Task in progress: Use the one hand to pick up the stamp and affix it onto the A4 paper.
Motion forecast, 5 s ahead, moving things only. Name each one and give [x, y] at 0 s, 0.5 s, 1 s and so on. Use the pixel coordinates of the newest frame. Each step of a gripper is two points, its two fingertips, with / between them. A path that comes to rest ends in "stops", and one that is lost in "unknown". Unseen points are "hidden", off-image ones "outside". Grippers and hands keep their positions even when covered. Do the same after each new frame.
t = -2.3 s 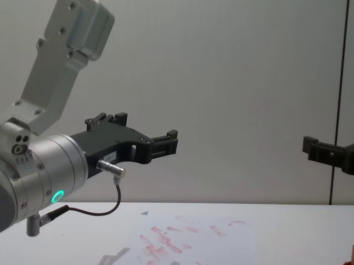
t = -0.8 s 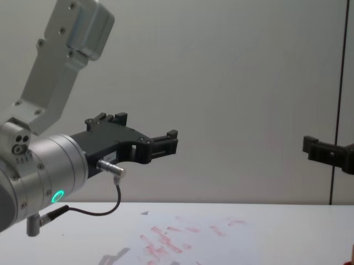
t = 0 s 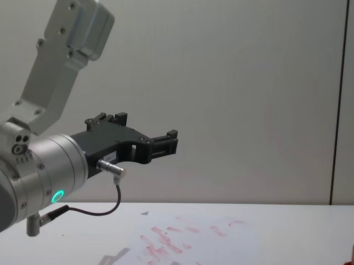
wooden stamp: [353, 255] [353, 255] [353, 255] [353, 255] [353, 255] [353, 255] hidden hidden hidden [331, 194] [276, 175]
right gripper: outside outside outside outside [345, 261]/[353, 249] [350, 259]/[353, 252] [353, 257]/[353, 254] [351, 251]/[353, 247] [343, 233]/[353, 229] [319, 198]/[333, 195] [262, 178]/[277, 174]

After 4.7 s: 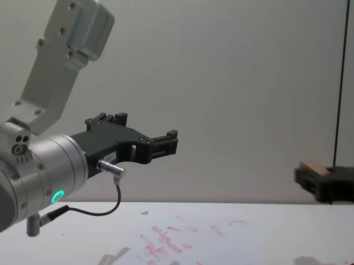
wooden stamp: [314, 172] [252, 177] [220, 220] [219, 223] [219, 227] [237, 221] [284, 202] [331, 183] [350, 190] hidden [353, 250]
right gripper: [299, 175]/[314, 172] [238, 180]/[252, 176] [209, 225]/[222, 220] [208, 228]/[223, 224] [208, 232]/[223, 227] [226, 227]/[241, 222] [271, 208]/[286, 204] [316, 189]/[331, 185] [344, 209]/[353, 206] [352, 237]/[353, 234] [348, 252]/[353, 248]

